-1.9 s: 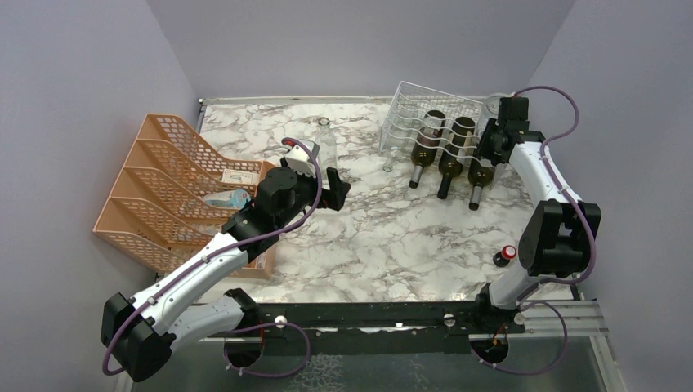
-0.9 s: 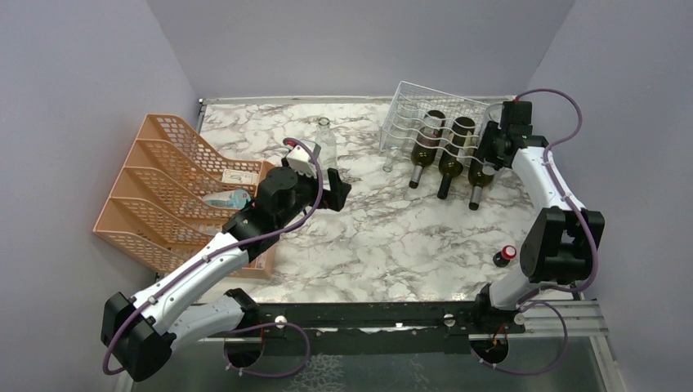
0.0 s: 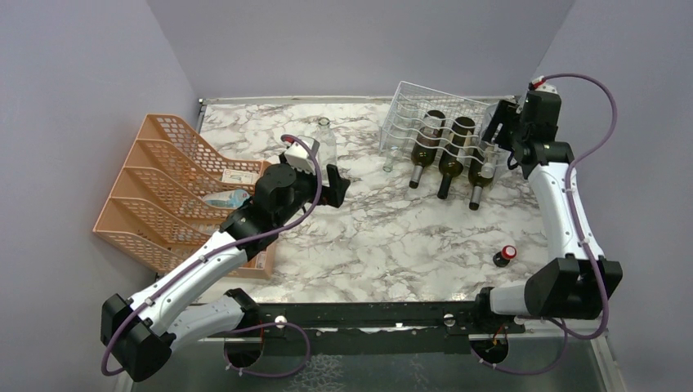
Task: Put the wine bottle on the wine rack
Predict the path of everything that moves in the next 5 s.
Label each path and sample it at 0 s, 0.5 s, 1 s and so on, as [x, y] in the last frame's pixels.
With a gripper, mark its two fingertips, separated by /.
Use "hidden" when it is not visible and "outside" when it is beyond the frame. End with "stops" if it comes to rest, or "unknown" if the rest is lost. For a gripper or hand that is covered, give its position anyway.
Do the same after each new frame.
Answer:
round clear glass bottle: [326, 151] [326, 151] [326, 151] [326, 151] [326, 151] [330, 151] [359, 165] [376, 188] [380, 195] [383, 201] [394, 203]
robot's left gripper: [317, 171]/[348, 180] [291, 153]/[327, 162] [275, 144]/[313, 153] [274, 146]/[311, 155] [275, 149]/[312, 157] [278, 152]/[314, 161] [317, 172]/[345, 186] [360, 195]/[378, 219] [374, 200]/[385, 218] [375, 200]/[384, 220] [387, 179]/[387, 198]
robot's right gripper: [488, 131]/[513, 140] [434, 135]/[454, 136] [350, 151]/[370, 144] [311, 138]/[330, 131] [314, 129]/[329, 125] [321, 128]/[329, 125] [358, 131]/[368, 127] [374, 163]/[383, 159] [380, 169]/[389, 165] [392, 177]/[413, 168] [406, 183]/[431, 170]

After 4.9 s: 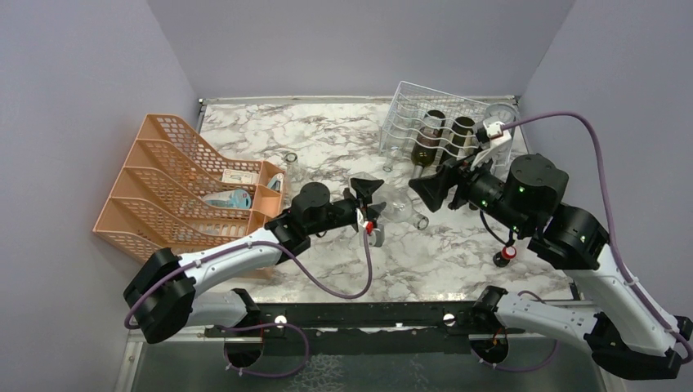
round clear glass bottle: [394, 206] [392, 192] [395, 188] [408, 167] [440, 143] [462, 133] stops
robot's left gripper: [384, 182]/[385, 203] [397, 175]/[393, 189] [396, 174]/[391, 188] [394, 163]/[392, 190] [346, 140]/[378, 167] [342, 162]/[374, 176] [348, 175]/[378, 192] [348, 179]/[378, 196] [349, 179]/[379, 197] [349, 178]/[378, 196] [327, 159]/[361, 177]
robot's right gripper: [409, 180]/[433, 168] [393, 201]/[418, 188] [390, 208]/[408, 200] [407, 190]/[428, 185] [429, 157]/[451, 157] [451, 138]/[470, 144] [451, 139]/[469, 145] [453, 132]/[470, 138] [451, 136]/[469, 141] [451, 137]/[472, 143] [443, 119]/[466, 125]

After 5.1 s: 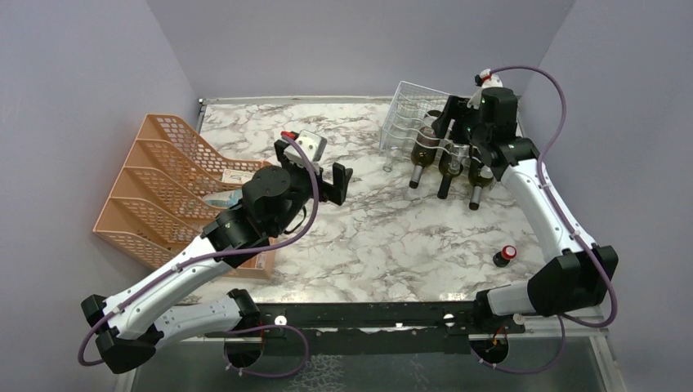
square clear glass bottle: [300, 189] [300, 189] [300, 189] [300, 189] [300, 189] [336, 184] [373, 187] [381, 195] [378, 198] stops
robot's left gripper: [315, 153]/[351, 169] [294, 140]/[334, 155] [250, 132]/[295, 140] [238, 132]/[283, 139] [241, 134]/[285, 141] [267, 143]/[309, 152] [345, 177]/[373, 199] [365, 186]/[386, 214] [367, 187]/[385, 211] [369, 188]/[381, 207] [364, 194]/[370, 215]
robot's right gripper: [434, 125]/[457, 128] [392, 150]/[412, 143] [325, 183]/[342, 168] [280, 172]/[298, 155] [284, 164]/[291, 157] [332, 152]/[341, 146] [385, 152]/[396, 150] [388, 162]/[398, 160] [383, 165]/[393, 163] [385, 170]/[395, 168] [396, 189]/[421, 175]

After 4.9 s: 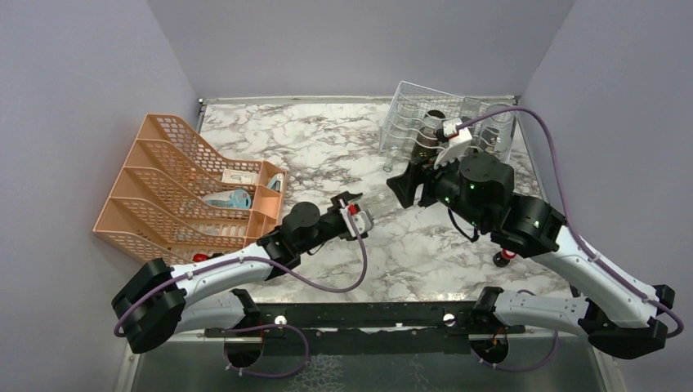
square clear glass bottle: [376, 203] [369, 196] [375, 195] [379, 195] [391, 179] [411, 141] [438, 117] [435, 122] stops
robot's left gripper: [364, 195]/[373, 215] [369, 187]/[369, 205] [377, 181]/[375, 197] [379, 181]/[376, 196] [375, 168]/[378, 196] [330, 147]/[363, 173] [324, 157]/[359, 172] [332, 190]/[365, 199] [335, 199]/[366, 212] [340, 200]/[370, 212] [342, 200]/[372, 213]
robot's right gripper: [389, 179]/[412, 170] [397, 203]/[421, 186] [383, 218]/[406, 204] [378, 217]/[395, 207] [390, 201]/[410, 194] [407, 164]/[428, 163] [427, 133]/[446, 138] [424, 132]/[441, 138] stops

